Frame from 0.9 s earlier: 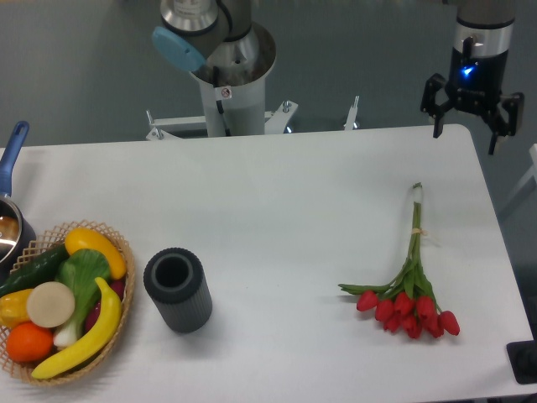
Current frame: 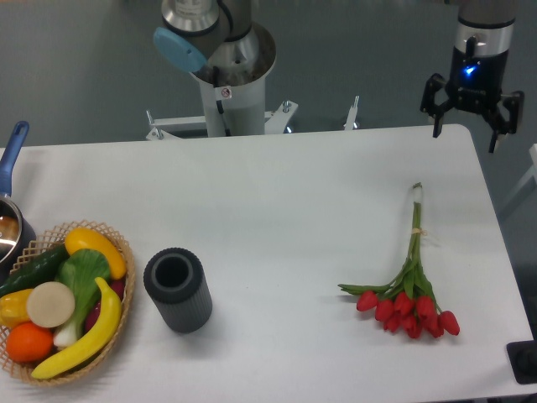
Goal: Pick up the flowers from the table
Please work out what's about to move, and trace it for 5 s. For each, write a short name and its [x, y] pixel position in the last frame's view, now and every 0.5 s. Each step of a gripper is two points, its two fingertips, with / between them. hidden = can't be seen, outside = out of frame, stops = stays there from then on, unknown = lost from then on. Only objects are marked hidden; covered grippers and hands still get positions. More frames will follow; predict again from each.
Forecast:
gripper: [489, 150]/[438, 136] [486, 157]/[432, 147] [478, 193]/[425, 184] [456, 227]/[407, 216] [445, 254]/[399, 241] [433, 265]/[389, 251] [430, 270]/[387, 256] [429, 273]/[386, 258] [421, 273]/[392, 263] [418, 272]/[401, 266] [431, 272]/[416, 267]

